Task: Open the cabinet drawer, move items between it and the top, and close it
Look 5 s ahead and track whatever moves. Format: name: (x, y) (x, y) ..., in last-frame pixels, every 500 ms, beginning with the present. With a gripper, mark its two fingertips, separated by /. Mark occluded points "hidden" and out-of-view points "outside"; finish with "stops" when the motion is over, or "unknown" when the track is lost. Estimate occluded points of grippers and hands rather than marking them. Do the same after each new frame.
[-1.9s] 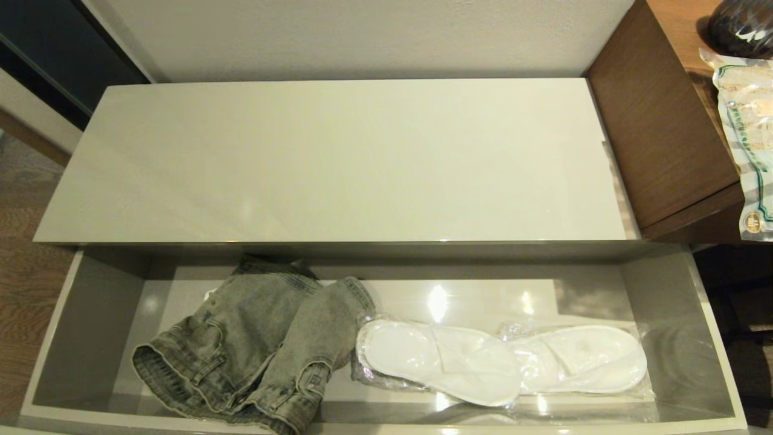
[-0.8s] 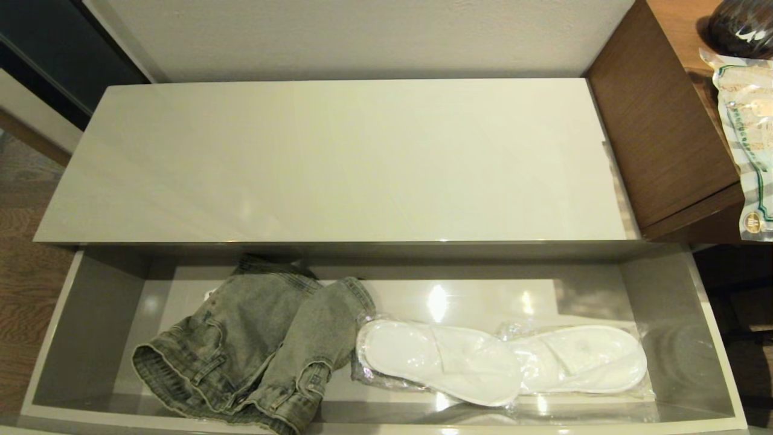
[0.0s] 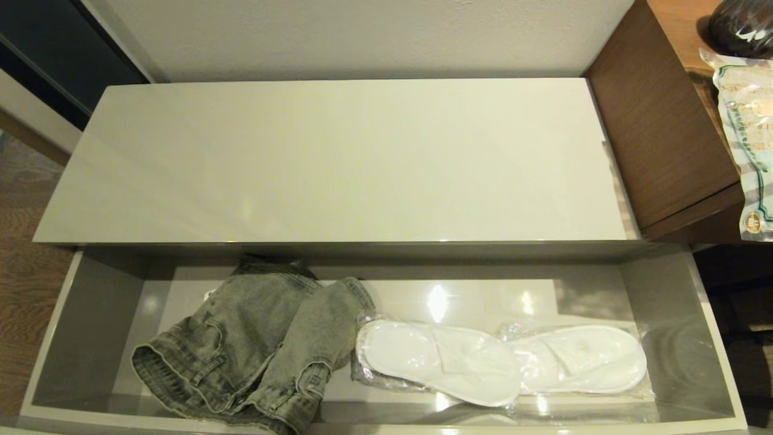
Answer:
cream cabinet drawer: (386, 338) (386, 338) (386, 338) (386, 331) (386, 311) (385, 277) (384, 248) (384, 245) stops
grey-green denim shorts: (254, 344) (254, 344) (254, 344) (254, 336) (255, 312) (258, 275) (260, 244) (260, 242) stops
wrapped white slippers: (438, 361) (438, 361) (438, 361) (438, 352) (437, 326) (434, 291) (432, 262) (432, 260) stops
wrapped white slippers: (570, 360) (570, 360) (570, 360) (568, 351) (562, 326) (555, 291) (549, 264) (549, 261) stops
left gripper: outside outside outside outside outside (43, 304)/(156, 356) (35, 287)/(149, 331) (58, 291)/(156, 323) (80, 295)/(163, 315) (78, 295)/(151, 311) (74, 296)/(147, 313)

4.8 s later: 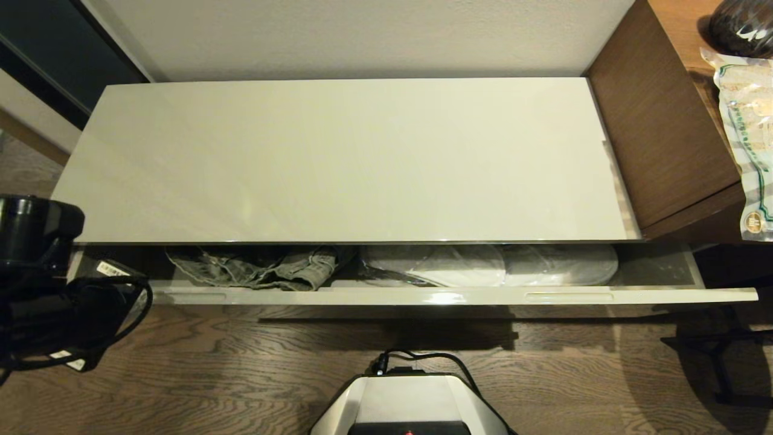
cream cabinet drawer: (384, 242) (384, 242) (384, 241) (384, 237) (382, 229) (381, 217) (380, 208) stops
grey-green denim shorts: (261, 238) (261, 238) (261, 237) (262, 233) (264, 225) (265, 219) hidden hidden hidden hidden hidden
wrapped white slippers: (431, 256) (431, 256) (431, 255) (431, 251) (430, 243) (429, 237) hidden hidden hidden hidden hidden
wrapped white slippers: (548, 257) (548, 257) (548, 257) (548, 253) (545, 244) (543, 238) hidden hidden hidden hidden hidden
left gripper: (70, 295)/(144, 313) (80, 298)/(151, 314) (90, 301)/(160, 312) (102, 297)/(169, 305) (112, 288)/(176, 296) (115, 274)/(175, 281) (117, 263)/(174, 269) (112, 255)/(168, 262) (95, 278)/(125, 284) outside outside

